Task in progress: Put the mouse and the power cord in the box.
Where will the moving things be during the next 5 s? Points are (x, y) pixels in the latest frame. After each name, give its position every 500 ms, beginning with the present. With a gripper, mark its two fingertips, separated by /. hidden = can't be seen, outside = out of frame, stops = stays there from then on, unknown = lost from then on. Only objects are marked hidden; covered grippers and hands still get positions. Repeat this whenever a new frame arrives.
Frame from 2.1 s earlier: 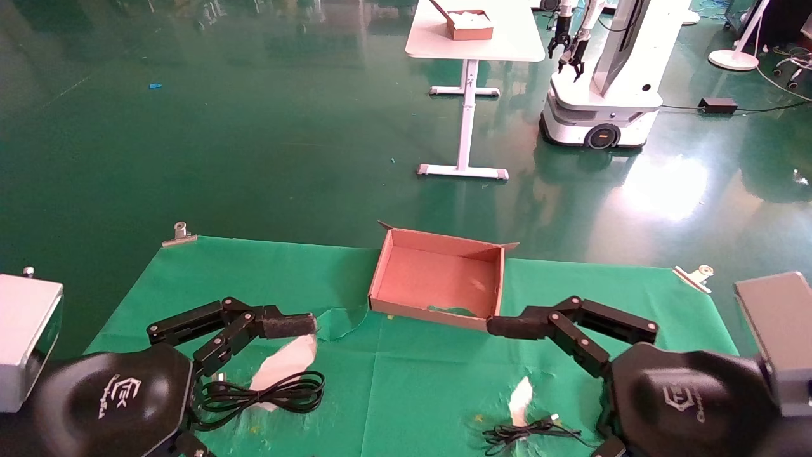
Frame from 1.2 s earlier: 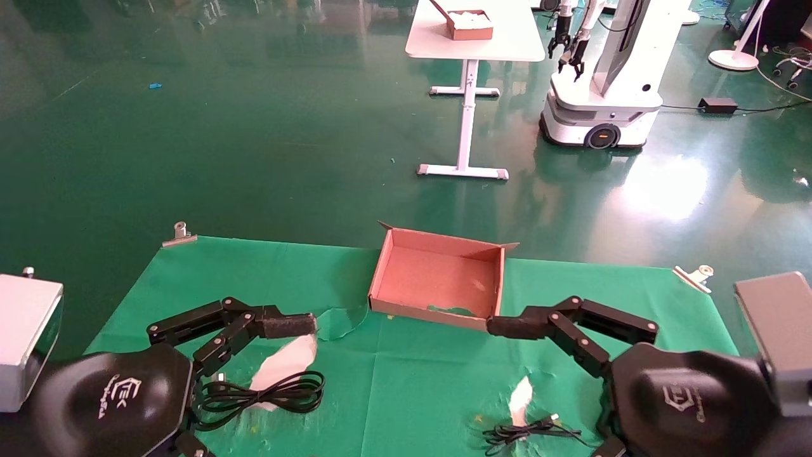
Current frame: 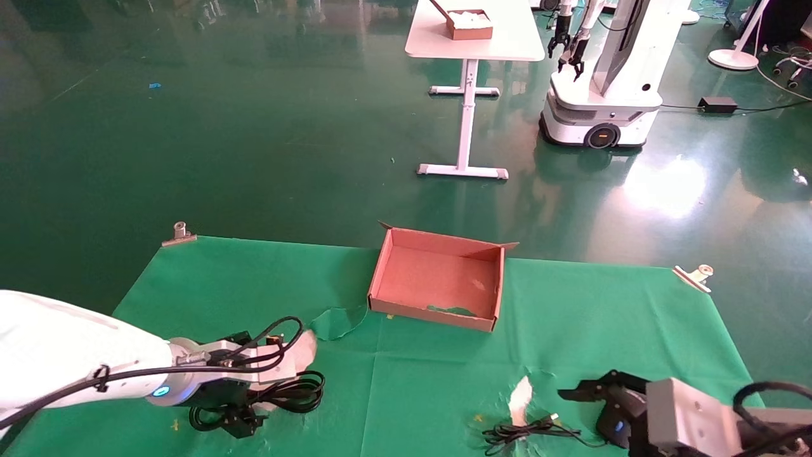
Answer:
coiled black power cord: (258, 397) (258, 397) (258, 397) (258, 397) (258, 397) (258, 395) (258, 391) (307, 333) (442, 252) (438, 278) (437, 291)
black wired mouse: (609, 427) (609, 427) (609, 427) (609, 427) (609, 427) (609, 426) (609, 424) (605, 398) (614, 324) (694, 337) (650, 322)
robot's left gripper: (265, 419)/(265, 368) (265, 414)/(264, 364) (265, 413)/(264, 364) (265, 413)/(264, 364) (266, 410)/(265, 367) (268, 401)/(267, 376) (268, 392)/(268, 384) (321, 326)/(321, 319) (429, 265)/(430, 258) (430, 273)/(432, 265) (407, 256)/(409, 238)
robot's right gripper: outside/(560, 395) outside/(561, 409) (530, 434)/(538, 382) (525, 428)/(533, 378) (525, 426)/(532, 381) (523, 417)/(528, 389) (524, 408)/(525, 398) (539, 343)/(540, 339) (618, 251)/(620, 248) (640, 235)/(642, 231) (617, 215)/(619, 211)

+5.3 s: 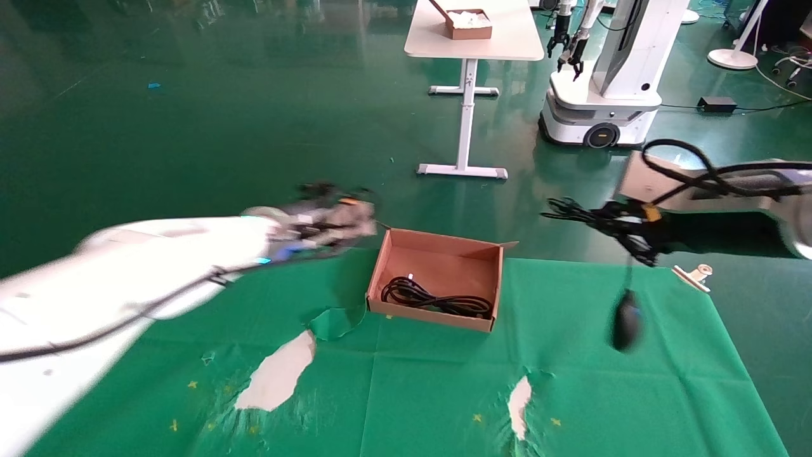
black wired mouse: (624, 312) (509, 276) (452, 270) (446, 275) stops
robot's left gripper: (336, 237)/(334, 209) (264, 253)/(255, 212) (262, 258)/(252, 213) (261, 258)/(251, 214) (262, 258)/(252, 214) (262, 258)/(252, 214) (262, 259)/(252, 214) (278, 300)/(263, 257) (315, 352)/(296, 308) (345, 379)/(326, 327) (337, 412)/(326, 331)
robot's right gripper: (584, 211)/(586, 207) (474, 187)/(475, 184) (429, 228)/(430, 224) (435, 245)/(435, 240) (433, 253)/(435, 236) (429, 290)/(441, 255) (430, 314)/(452, 266) (446, 340)/(468, 279) (484, 413)/(495, 315) (495, 437)/(502, 328) (495, 437)/(502, 328)

